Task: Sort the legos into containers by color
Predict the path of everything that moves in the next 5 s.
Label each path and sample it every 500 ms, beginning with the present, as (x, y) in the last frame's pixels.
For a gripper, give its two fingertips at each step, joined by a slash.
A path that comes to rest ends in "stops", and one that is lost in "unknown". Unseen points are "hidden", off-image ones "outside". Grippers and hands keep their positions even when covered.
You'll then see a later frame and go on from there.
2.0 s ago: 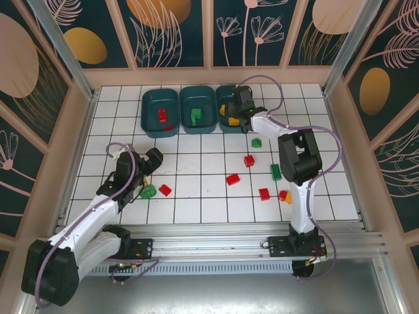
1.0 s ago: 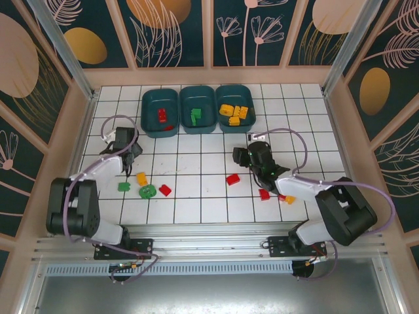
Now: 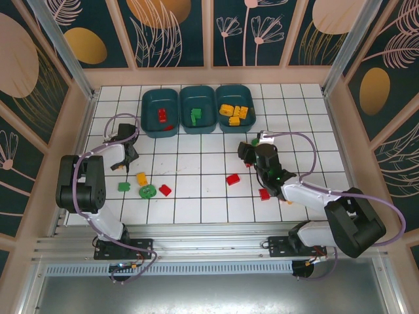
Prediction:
small yellow lego: (122, 166) hidden hidden hidden hidden (247, 117) (247, 120) stops
robot's left gripper: (114, 163)/(127, 156) (112, 167)/(123, 160) (118, 162)/(123, 159) (195, 108)/(201, 107) (235, 101)/(240, 100) (231, 104)/(242, 103) (180, 123)/(198, 119) (166, 144)/(183, 138) (165, 143)/(183, 137) (165, 143)/(182, 137) (134, 152)/(152, 139)
robot's right gripper: (244, 143)/(257, 145) (244, 143)/(257, 145) (244, 143)/(256, 145) (247, 142)/(259, 145) (254, 140)/(266, 144) (255, 140)/(268, 144) (270, 140)/(287, 147) (266, 155)/(281, 162) (262, 163)/(274, 169) (264, 168)/(269, 170) (228, 121)/(233, 122)

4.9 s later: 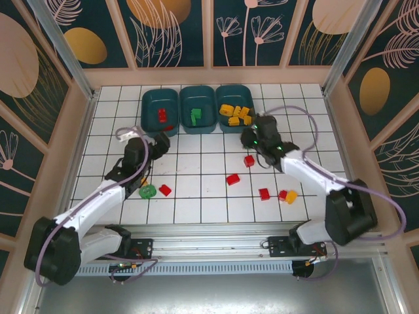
rectangular yellow lego: (141, 179) (141, 179) hidden hidden hidden hidden (231, 112) (234, 115) stops
robot's left gripper: (144, 147)/(163, 136) (132, 168)/(150, 155) (134, 178)/(152, 166) (136, 176)/(149, 170) (145, 176)/(150, 173) (204, 117)/(209, 115) (226, 103)/(236, 101) (201, 113)/(221, 112) (140, 164)/(159, 153) (141, 160)/(159, 148) (134, 161)/(151, 147)
robot's right gripper: (245, 135)/(251, 136) (192, 103)/(200, 103) (197, 110)/(208, 110) (221, 138)/(233, 138) (238, 146)/(249, 147) (264, 144)/(274, 148) (267, 143)/(278, 148) (262, 144)/(276, 149) (243, 154)/(260, 154) (245, 156)/(252, 156) (229, 141)/(235, 140)

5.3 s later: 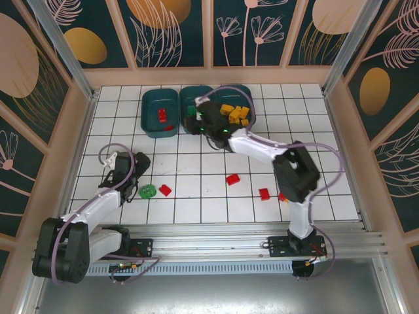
small green lego: hidden hidden hidden (257, 143) hidden hidden hidden hidden (201, 122) stops
robot's left gripper: (127, 174)/(142, 158) (130, 177)/(145, 161) (136, 164)/(150, 150) (181, 159)/(196, 152) (180, 161)/(194, 153) (179, 158)/(194, 149) (178, 156)/(194, 147) (151, 144)/(168, 134) (144, 156)/(162, 145) (136, 159)/(154, 147) (126, 165)/(141, 149)
robot's right gripper: (190, 120)/(196, 119) (157, 104)/(167, 102) (172, 110)/(183, 106) (244, 128)/(258, 129) (253, 139)/(264, 141) (253, 139)/(260, 140) (256, 134)/(262, 135) (229, 115)/(235, 115) (198, 111)/(209, 110) (190, 147)/(201, 144) (163, 196)/(173, 184)

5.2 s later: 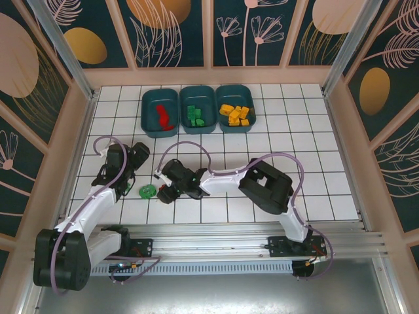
small red lego: (165, 190) hidden hidden (152, 127) (154, 127) (155, 127) (155, 127) hidden hidden hidden hidden
round green lego: (148, 192) (148, 192) (148, 192) (149, 192) (150, 192) (161, 191) (169, 187) (182, 166) (200, 133) (208, 118) (208, 121)
robot's left gripper: (127, 164)/(142, 148) (127, 161)/(142, 145) (134, 171)/(147, 158) (137, 184)/(151, 171) (138, 195)/(156, 182) (152, 191)/(170, 180) (164, 187)/(183, 178) (168, 182)/(177, 180) (190, 143)/(196, 142) (203, 106)/(209, 105) (189, 101)/(210, 98)
robot's right gripper: (161, 194)/(170, 184) (168, 177)/(172, 173) (160, 113)/(165, 111) (155, 119)/(166, 114) (168, 122)/(180, 118) (180, 126)/(193, 122) (195, 123)/(208, 120) (207, 133)/(219, 130) (226, 131)/(238, 130) (238, 147)/(251, 147) (234, 161)/(247, 160)

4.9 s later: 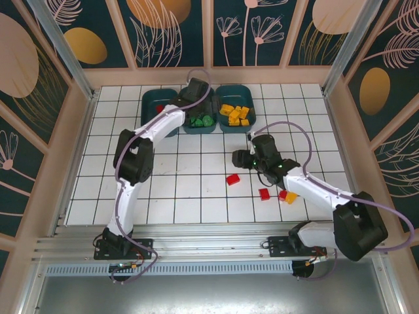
rectangular red lego: (233, 179) hidden hidden (227, 178) hidden hidden hidden hidden (160, 127) stops
robot's left gripper: (194, 105)/(215, 103) (158, 128)/(179, 120) (142, 153)/(162, 142) (158, 152)/(176, 142) (162, 153)/(180, 144) (157, 150)/(176, 141) (129, 158)/(145, 142) (119, 172)/(133, 155) (125, 181)/(138, 162) (119, 190)/(128, 170) (125, 191)/(128, 176)
robot's right gripper: (236, 155)/(250, 155) (223, 178)/(236, 174) (218, 177)/(231, 172) (221, 167)/(236, 164) (220, 179)/(232, 176) (220, 175)/(229, 173) (190, 140)/(198, 138) (163, 123)/(171, 120) (159, 115)/(170, 110) (174, 128)/(186, 123) (192, 134)/(204, 131)

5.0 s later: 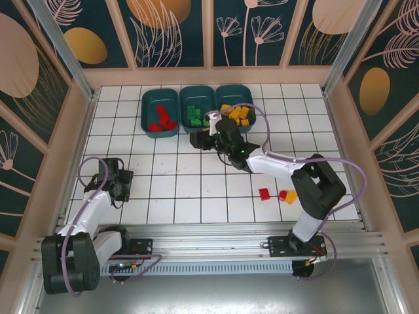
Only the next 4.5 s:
flat green lego: hidden (124, 187) (129, 181) (160, 151) (190, 122) (203, 113) stops
robot's left gripper: (126, 192)/(129, 177) (123, 193)/(125, 181) (124, 187)/(125, 181) (153, 140)/(156, 135) (196, 105)/(200, 102) (200, 110)/(209, 104) (193, 118)/(204, 112) (181, 138)/(194, 132) (175, 143)/(188, 136) (139, 173)/(152, 157)
robot's right gripper: (192, 134)/(203, 131) (197, 138)/(208, 136) (201, 139)/(213, 137) (220, 133)/(232, 132) (241, 141)/(255, 141) (255, 156)/(270, 160) (256, 183)/(271, 189) (254, 190)/(264, 193) (249, 188)/(256, 189) (190, 138)/(196, 137)

